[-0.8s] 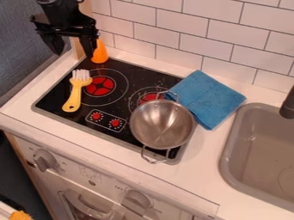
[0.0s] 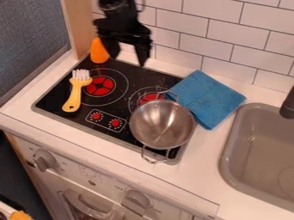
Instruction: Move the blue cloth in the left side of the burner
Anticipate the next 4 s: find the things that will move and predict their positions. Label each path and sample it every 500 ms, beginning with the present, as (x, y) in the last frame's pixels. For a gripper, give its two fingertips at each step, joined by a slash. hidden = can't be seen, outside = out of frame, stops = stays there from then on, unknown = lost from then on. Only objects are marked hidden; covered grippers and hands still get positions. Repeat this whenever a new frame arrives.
blue cloth: (205, 99) (205, 99) (205, 99) (202, 98) (190, 96) (164, 90) (135, 84) (117, 83) (112, 82)
black robot gripper: (113, 58)/(142, 66) (149, 70)/(175, 81) (173, 82)/(197, 95) (175, 91)/(199, 105) (157, 94)/(182, 106) (134, 91)/(160, 100) (107, 86)/(132, 96) (89, 86)/(116, 92) (84, 73)/(111, 78)

